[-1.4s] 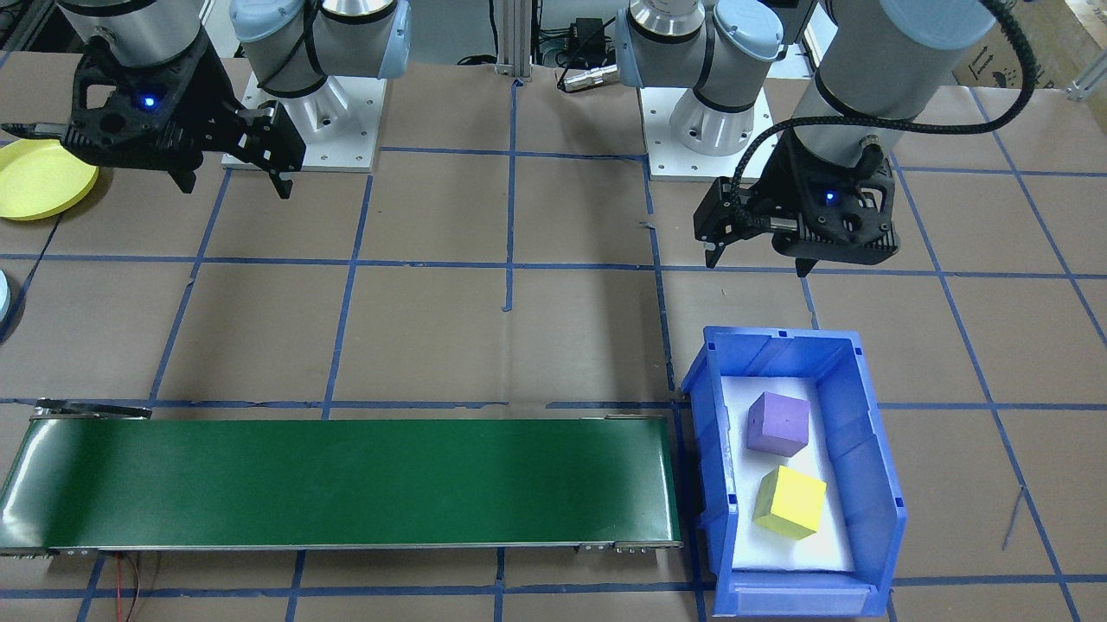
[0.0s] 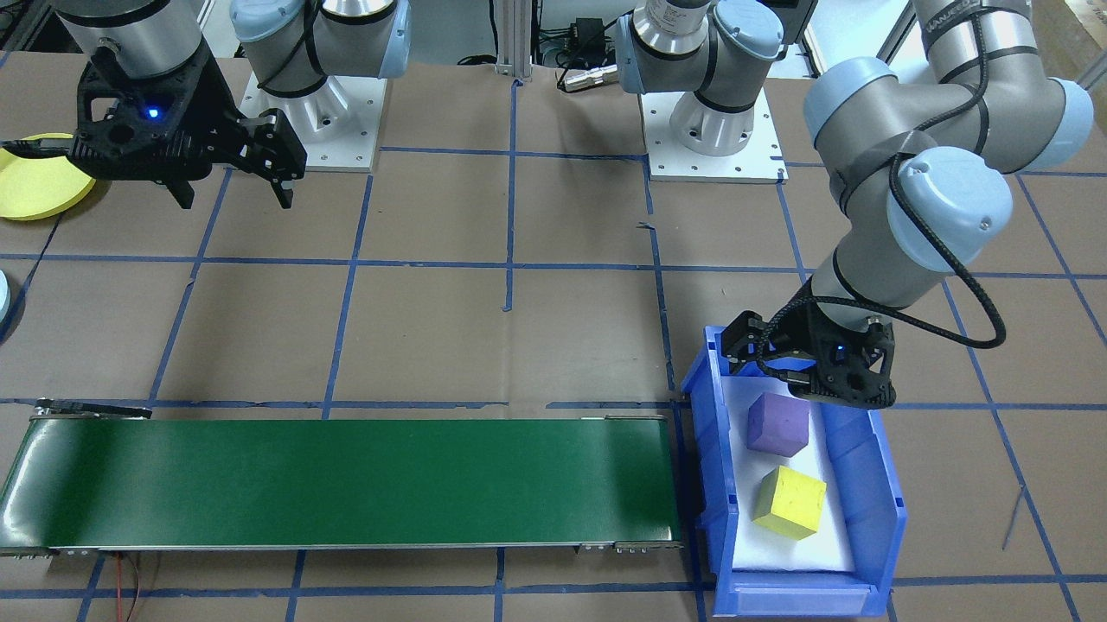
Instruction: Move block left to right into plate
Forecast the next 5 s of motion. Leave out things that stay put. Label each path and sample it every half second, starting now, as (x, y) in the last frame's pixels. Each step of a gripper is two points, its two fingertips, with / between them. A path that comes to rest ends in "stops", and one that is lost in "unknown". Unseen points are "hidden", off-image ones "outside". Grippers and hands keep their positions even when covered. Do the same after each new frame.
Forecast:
purple cube: (778, 423) (778, 423) (778, 423) (778, 423) (777, 423) (775, 422) (778, 419) (790, 414) (802, 409) (754, 396) (687, 419)
right gripper: (733, 371)/(808, 390) (736, 389)/(808, 411) (739, 407)/(809, 431) (739, 418)/(808, 441) (740, 419)/(806, 441) (742, 419)/(806, 441) (750, 415)/(812, 437) (763, 407)/(824, 428) (776, 400)/(837, 419) (727, 387)/(792, 398) (659, 409)/(723, 419)

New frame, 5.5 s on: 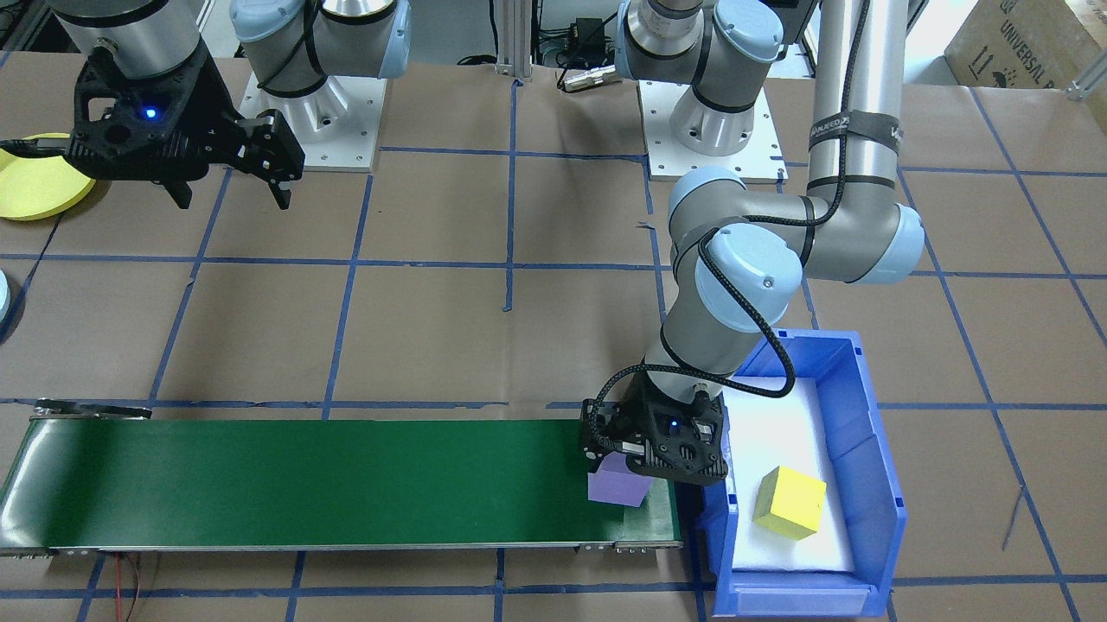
purple cube: (619, 477) (589, 483) (559, 487) (529, 487) (501, 487) (472, 487) (444, 487) (415, 487) (385, 487) (356, 488) (327, 488)
yellow cube: (791, 503) (791, 503) (791, 503) (791, 503) (793, 503) (796, 503) (799, 503) (725, 485) (643, 466) (599, 464) (575, 470)
left gripper: (185, 207)/(285, 207) (185, 207)/(285, 207) (173, 208)/(274, 209) (137, 211)/(239, 212) (93, 283)/(182, 280) (49, 360)/(123, 350) (5, 436)/(65, 421) (5, 449)/(68, 433) (10, 454)/(78, 437) (14, 456)/(84, 439) (18, 455)/(87, 439)
right gripper: (593, 466)/(650, 482) (661, 456)/(738, 466) (721, 457)/(806, 467) (767, 479)/(836, 499) (771, 486)/(836, 505) (772, 491)/(835, 510) (773, 497)/(834, 514) (699, 479)/(759, 494) (617, 458)/(676, 471) (607, 408)/(674, 419) (634, 345)/(711, 353)

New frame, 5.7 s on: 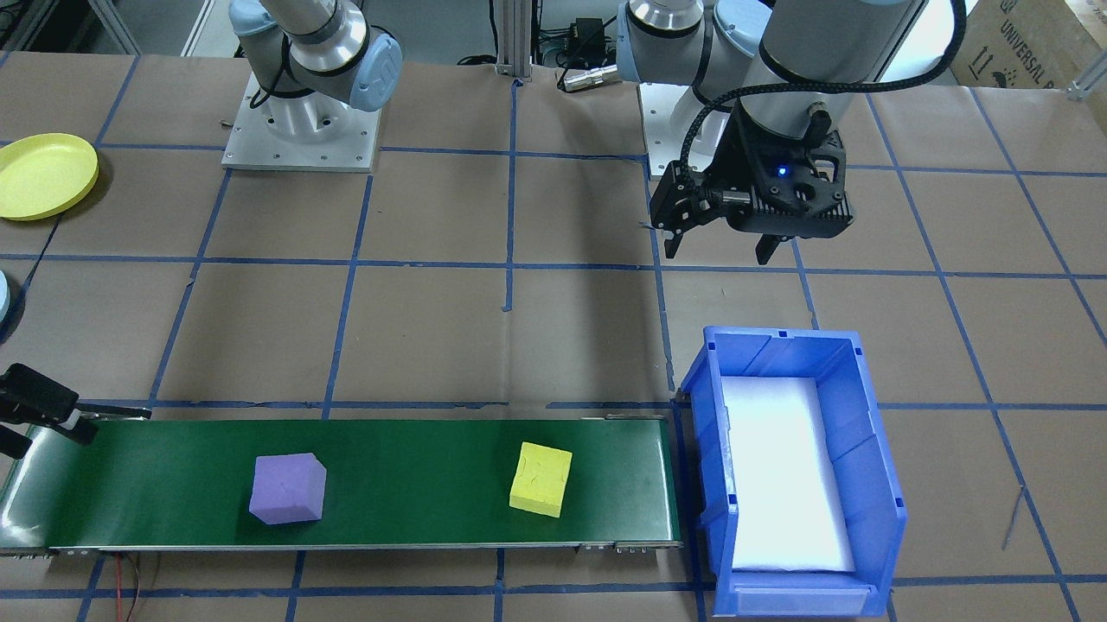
purple cube: (287, 489) (259, 489) (230, 489) (200, 489) (172, 489) (146, 489) (120, 489) (42, 463) hidden hidden hidden
yellow cube: (541, 479) (513, 479) (484, 480) (454, 480) (425, 480) (396, 480) (368, 480) (337, 481) (307, 482) (278, 482) (249, 482)
left gripper: (22, 454)/(92, 439) (28, 470)/(95, 454) (35, 486)/(101, 468) (65, 487)/(134, 468) (83, 488)/(154, 470) (82, 489)/(155, 475) (81, 491)/(156, 480) outside outside outside outside
right gripper: (669, 257)/(763, 263) (685, 256)/(777, 260) (701, 254)/(791, 258) stops

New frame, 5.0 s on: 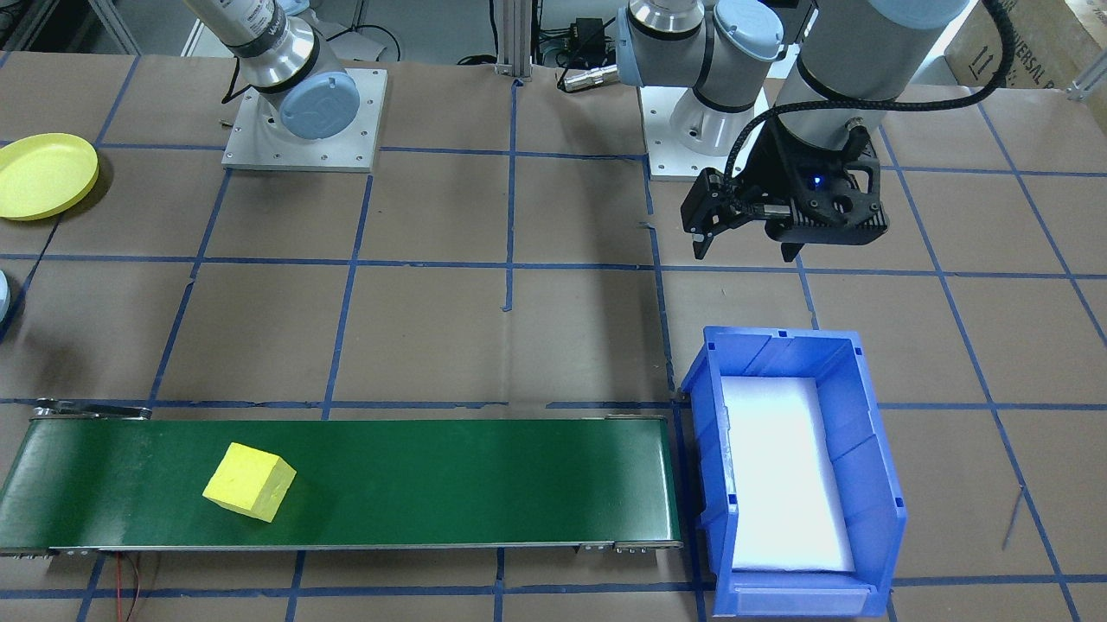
yellow cube: (249, 482) (219, 482) (190, 482) (160, 482) (131, 482) (103, 482) (54, 455) (25, 369) (13, 254) (3, 152) (14, 150)
left gripper: outside outside (0, 441)/(55, 432) (13, 460)/(73, 459) (40, 481)/(101, 498) (66, 472)/(117, 511) (39, 437)/(78, 479) (16, 350)/(46, 387) (8, 237)/(31, 270) (3, 138)/(19, 167) (12, 135)/(31, 164)

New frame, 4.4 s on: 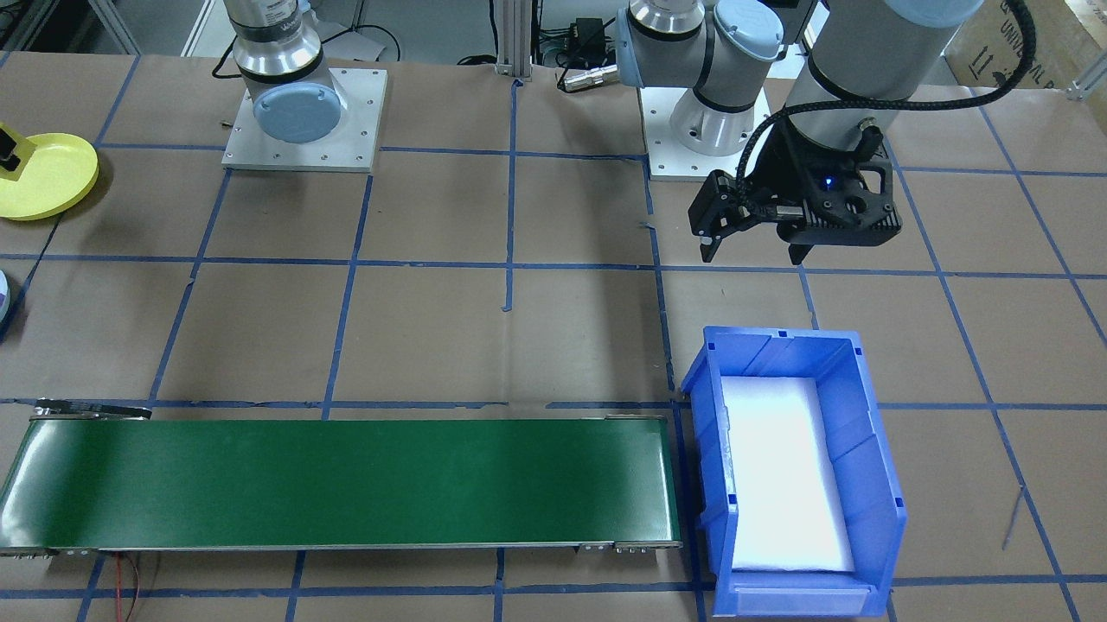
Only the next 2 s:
yellow cube: (2, 152) (13, 151) (25, 159) (35, 166) (35, 166)
left gripper: (2, 138)/(17, 168) (11, 135)/(30, 164) outside outside (12, 228)/(104, 240)

